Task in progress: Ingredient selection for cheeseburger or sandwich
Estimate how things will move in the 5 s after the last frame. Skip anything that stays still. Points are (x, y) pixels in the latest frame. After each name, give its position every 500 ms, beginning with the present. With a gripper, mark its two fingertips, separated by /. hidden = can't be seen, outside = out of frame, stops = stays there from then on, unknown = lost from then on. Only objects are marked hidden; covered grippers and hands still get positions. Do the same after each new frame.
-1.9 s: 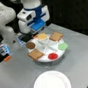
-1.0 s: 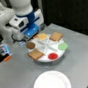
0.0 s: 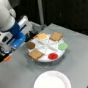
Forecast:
gripper: (19, 47)/(28, 38) (17, 49)/(25, 38) (19, 49)/(25, 38) (21, 53)/(26, 42) (25, 57)/(29, 47) (25, 60)/(27, 50) (28, 60)/(29, 49) (31, 59)/(32, 49) (32, 59)/(33, 49) (32, 60)/(34, 49) (33, 59)/(34, 51)

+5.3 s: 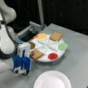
bread slice: (36, 55) (35, 55) (32, 55) (28, 54) (24, 53) (29, 57) (34, 61) (38, 65) (43, 72) (48, 80) (48, 83)
gripper: (33, 57)/(34, 53) (33, 56)/(33, 54) (27, 56)/(27, 55) (22, 57)/(22, 55) (20, 55)/(20, 53) (25, 55)/(26, 53) (30, 62)/(32, 60) (34, 64)/(35, 62) (40, 73)/(41, 71) (44, 80)/(45, 78) (44, 83)/(45, 81)

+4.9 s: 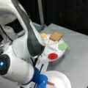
bread slice: (47, 83) (49, 83) (50, 84) (51, 84) (51, 85) (52, 86) stops
gripper: (44, 83)/(45, 80) (46, 83)/(46, 81) (47, 83)/(47, 81) (47, 84)/(48, 81) (49, 85)/(50, 83) (49, 85)/(50, 83) outside/(51, 79) outside/(51, 77) (41, 87)/(48, 72) (39, 74)/(47, 62) (39, 59)/(47, 48)

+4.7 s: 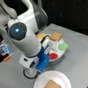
gripper: (39, 68)/(47, 56) (39, 54)/(47, 44) (43, 47)/(51, 39) (46, 43)/(54, 37) (45, 43)/(53, 37) (43, 44)/(50, 38) (42, 46)/(49, 40) (43, 47)/(50, 41) (43, 47)/(50, 41) (43, 48)/(50, 42) (42, 48)/(49, 42)

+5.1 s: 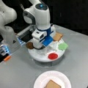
brown patty: (31, 46) (31, 46) (30, 46) (30, 46) (30, 48) (31, 50) (32, 53) (35, 56) (37, 57) stops
yellow cheese slice: hidden hidden hidden hidden hidden (37, 39) (34, 41) (32, 44) (31, 46) stops
bread slice: (56, 37) (56, 37) (56, 37) (55, 36) (53, 35) (51, 35) (46, 35) (42, 36) (40, 36) stops
green lettuce leaf: (63, 46) (63, 46) (63, 46) (63, 46) (63, 44) (62, 42) (60, 39) (57, 37) (55, 36) stops
red tomato slice: (53, 56) (53, 56) (53, 56) (54, 56) (56, 55) (58, 53) (61, 50) (62, 47) (63, 45) stops
gripper: (42, 48)/(49, 43) (42, 50)/(49, 44) (43, 50)/(49, 44) (44, 50)/(49, 43) (44, 50)/(48, 43) (46, 51)/(47, 43) (47, 50)/(46, 43) (49, 50)/(45, 43) (50, 49)/(44, 44) (50, 49)/(44, 44) (49, 50)/(44, 43)

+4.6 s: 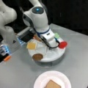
brown patty: (38, 57) (38, 57) (38, 57) (37, 57) (36, 56) stops
bread slice: (40, 36) (40, 36) (40, 36) (40, 36) (42, 36) (42, 36) hidden hidden (42, 36) stops
gripper: (50, 49)/(44, 44) (49, 50)/(44, 43) (49, 50)/(45, 43) (48, 49)/(43, 42) (47, 49)/(43, 41) (46, 49)/(42, 41) (45, 47)/(44, 38) (42, 45)/(45, 36) (35, 45)/(41, 37) (27, 49)/(34, 40) (21, 52)/(30, 43)

